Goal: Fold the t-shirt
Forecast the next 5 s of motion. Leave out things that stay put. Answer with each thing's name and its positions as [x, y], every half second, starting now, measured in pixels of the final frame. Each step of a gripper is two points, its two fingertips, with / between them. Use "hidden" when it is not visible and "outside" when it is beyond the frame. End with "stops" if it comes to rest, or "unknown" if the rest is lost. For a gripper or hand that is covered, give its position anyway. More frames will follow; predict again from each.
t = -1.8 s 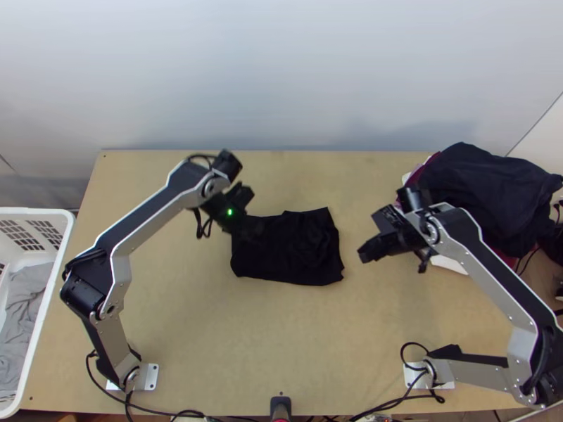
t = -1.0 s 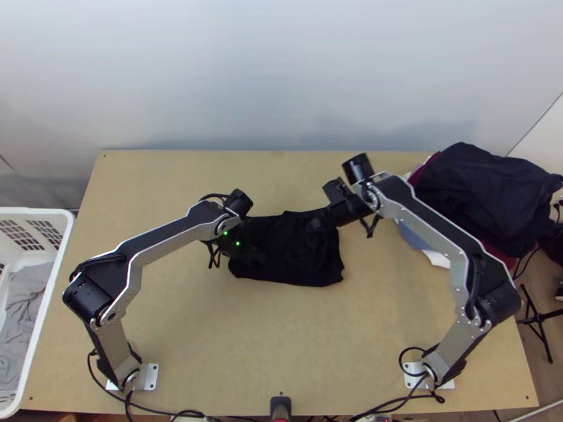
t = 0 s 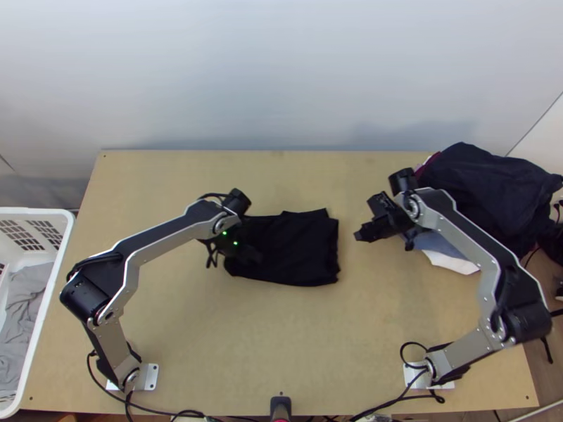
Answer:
black t-shirt: [283, 249] [278, 249] [274, 249] [274, 249] [273, 249] [272, 248] [292, 222] [333, 170] [392, 135] [443, 128] [477, 130]
robot's left gripper: [235, 263]/[244, 266] [223, 246]/[248, 256] [193, 235]/[220, 241] [172, 242]/[200, 246] [162, 254]/[190, 257] [157, 260]/[186, 262] [156, 262]/[185, 265] [154, 266]/[182, 271] [156, 266]/[183, 271] stops
robot's right gripper: [354, 239]/[354, 239] [340, 253]/[360, 248] [323, 247]/[341, 245] [315, 254]/[335, 252] [303, 258]/[322, 255] [297, 254]/[302, 253] [299, 218]/[300, 218] [327, 155]/[329, 155] [392, 114]/[394, 115] [448, 111]/[449, 112] [483, 114]/[485, 114]

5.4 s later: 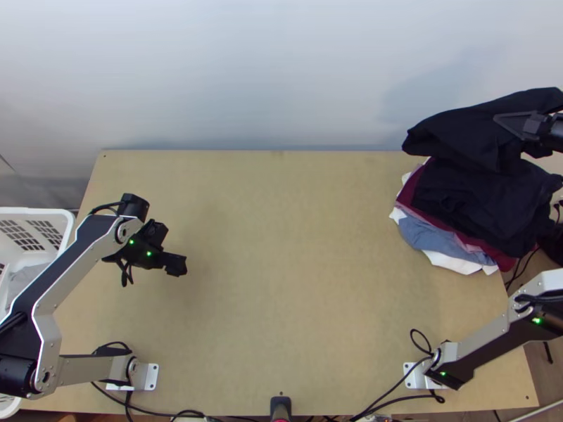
black t-shirt: [486, 129] [489, 129] [492, 145] [493, 175] [486, 194] stops
robot's left gripper: [162, 268]/[187, 274] [163, 272]/[189, 277] [173, 275]/[199, 280] [181, 278]/[207, 283] [183, 278]/[209, 284] [184, 276]/[210, 282] [183, 277]/[209, 283] [182, 278]/[208, 286] [181, 280]/[207, 288] [173, 268]/[200, 277] [136, 246]/[169, 250]
robot's right gripper: [489, 114]/[491, 114] [487, 104]/[489, 104] [497, 137]/[499, 138] [516, 185]/[517, 186] [498, 218]/[498, 219] [496, 217]/[502, 225] [501, 213]/[513, 221] [509, 218]/[522, 227] [529, 222]/[545, 231] [523, 231]/[547, 238] [443, 234]/[480, 233]

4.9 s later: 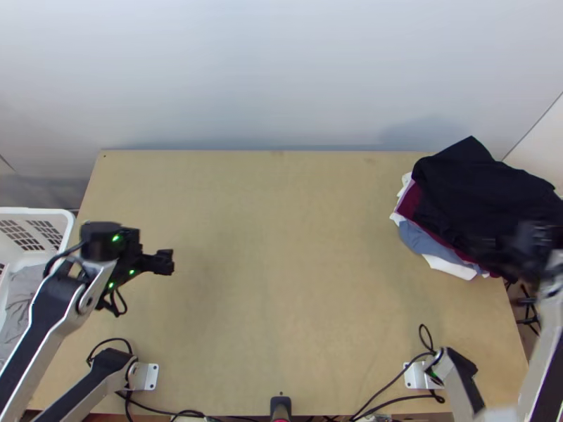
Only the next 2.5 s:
robot's left gripper: [141, 246]/[173, 251] [127, 245]/[161, 252] [116, 253]/[151, 257] [124, 255]/[158, 259] stops
robot's right gripper: [459, 234]/[495, 234] [417, 238]/[455, 233] [407, 249]/[444, 241] [412, 255]/[451, 250] stops

